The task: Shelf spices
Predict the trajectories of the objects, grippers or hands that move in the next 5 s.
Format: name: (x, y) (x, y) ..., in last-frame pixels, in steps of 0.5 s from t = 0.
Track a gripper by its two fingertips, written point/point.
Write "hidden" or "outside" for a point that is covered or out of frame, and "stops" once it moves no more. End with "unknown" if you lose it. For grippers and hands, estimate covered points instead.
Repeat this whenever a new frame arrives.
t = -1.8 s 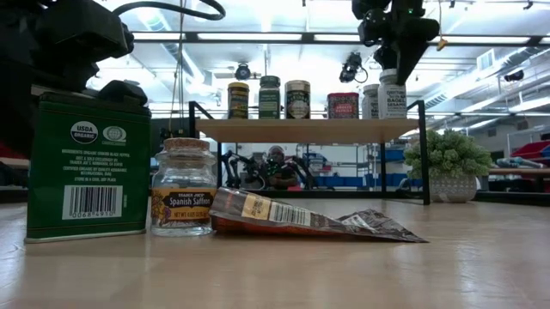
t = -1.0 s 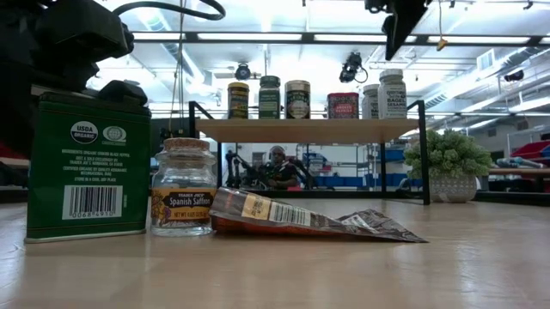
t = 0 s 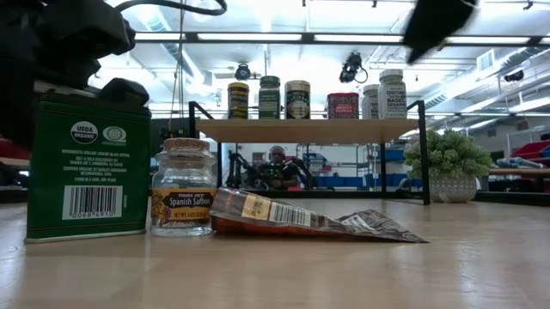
green black pepper tin: (88, 167) (88, 167) (88, 167) (88, 167) (88, 167) (88, 167) (88, 167) (88, 167) (111, 167) (200, 168) (317, 175)
glass saffron jar with cork lid: (183, 187) (183, 187) (183, 187) (183, 187) (183, 187) (183, 187) (183, 187) (183, 187) (199, 187) (258, 187) (372, 187)
brown and red spice pouch: (309, 217) (309, 217) (309, 217) (309, 217) (309, 217) (309, 217) (309, 217) (309, 217) (324, 217) (381, 218) (469, 220)
robot's left gripper: (136, 161)/(59, 164) (158, 135)/(87, 121) (192, 75)/(130, 22) (215, 13)/outside outside outside (190, 17)/outside (113, 69)/(111, 66) (48, 192)/(48, 192) (183, 217)/(183, 217) (293, 182)/(293, 182)
robot's right gripper: (406, 46)/(410, 64) (482, 55)/(459, 118) (432, 106)/(432, 146) (420, 97)/(424, 142) (416, 86)/(420, 136) (413, 81)/(419, 134) (413, 80)/(418, 133) (413, 80)/(418, 133) (413, 80)/(417, 133) (411, 70)/(415, 128) (415, 71)/(418, 131)

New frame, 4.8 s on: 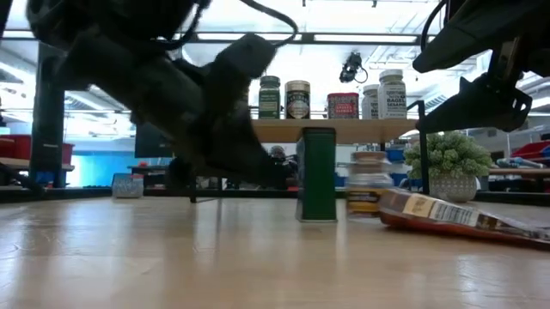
green black pepper tin: (316, 175) (317, 175) (318, 175) (318, 175) (325, 175) (346, 176) (352, 176) stops
glass saffron jar with cork lid: (370, 187) (376, 187) (378, 187) (378, 187) (378, 187) (386, 187) (414, 186) (421, 186) stops
robot's left gripper: (282, 182)/(282, 182) (275, 180)/(275, 180) (242, 118)/(242, 118) (200, 140)/(200, 140) (191, 150)/(191, 150) (191, 146)/(191, 146) (191, 146)/(191, 146) (188, 143)/(188, 143) (186, 143)/(186, 143) (183, 144)/(183, 144) (181, 146)/(181, 146)
robot's right gripper: (415, 71)/(417, 130) (397, 39)/(402, 100) outside/(342, 32) (267, 86)/(297, 120) (252, 114)/(296, 135) (342, 164)/(375, 158) (405, 108)/(418, 99) (351, 81)/(362, 86) (336, 95)/(351, 98) (344, 126)/(346, 127) (352, 151)/(354, 151)

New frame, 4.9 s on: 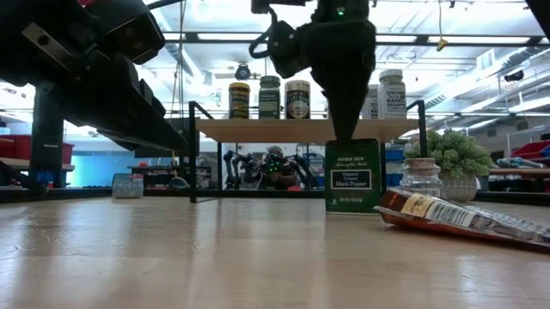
green black pepper tin: (352, 176) (352, 176) (364, 160) (376, 70) (351, 70) (349, 81) (353, 93) (348, 98) (343, 101) stops
robot's left gripper: (183, 146)/(183, 146) (180, 147)/(179, 146) (180, 146)/(180, 145) (180, 145)/(180, 145) (180, 146)/(180, 146) (189, 167)/(189, 167) (187, 171)/(187, 171) stops
robot's right gripper: (343, 142)/(346, 144) (351, 158)/(354, 159) (357, 137)/(359, 140) (377, 48)/(377, 57) (351, 44)/(348, 49) (351, 69)/(349, 71) (354, 81)/(351, 84) (351, 86)/(348, 88) (344, 85)/(341, 88) (352, 87)/(349, 88) (354, 87)/(350, 88)

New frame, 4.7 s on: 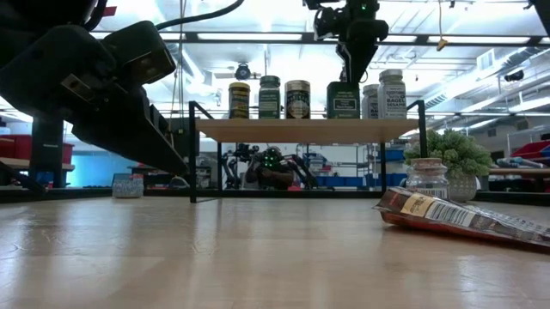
robot's right gripper: (354, 88)/(350, 89) (353, 87)/(350, 88) (352, 87)/(351, 88) (353, 87)/(352, 88) (353, 87)/(352, 88) (353, 87)/(352, 89) (349, 67)/(351, 71) (363, 42)/(366, 51) (467, 44)/(471, 69) (451, 118)/(457, 146) (434, 186)/(435, 186)

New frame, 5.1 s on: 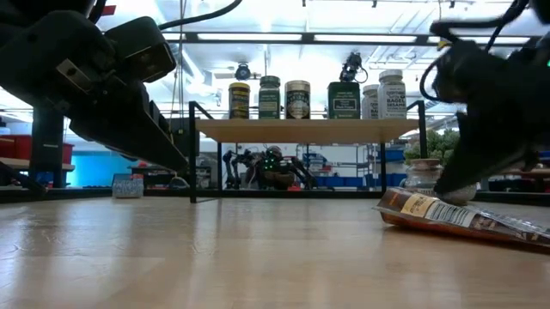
robot's right gripper: (437, 194)/(437, 194) (466, 208)/(466, 208) (455, 209)/(455, 209) (439, 197)/(439, 197) (471, 204)/(471, 204) (497, 210)/(499, 210) (499, 207)/(505, 206) (505, 213)/(524, 213) (490, 211)/(520, 211) (466, 193)/(510, 201) (413, 138)/(456, 142)

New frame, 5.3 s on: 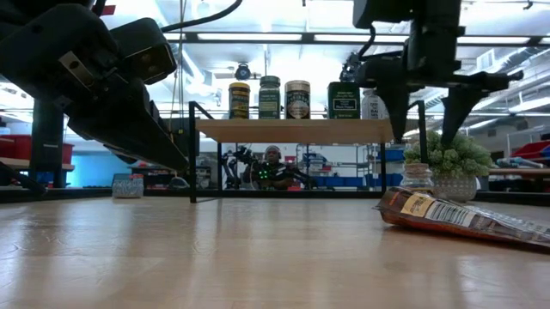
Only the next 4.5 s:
glass saffron jar with cork lid: (417, 186) (417, 186) (410, 176) (402, 166) (363, 113) (313, 80) (299, 92) (299, 105) (296, 107) (294, 107)
robot's right gripper: (401, 144)/(446, 147) (395, 180)/(439, 179) (402, 186)/(430, 184) (405, 180)/(431, 179) (353, 104)/(376, 108) (314, 65)/(332, 73) (293, 95)/(310, 103) (290, 94)/(310, 104) (286, 82)/(304, 92) (314, 38)/(332, 50)

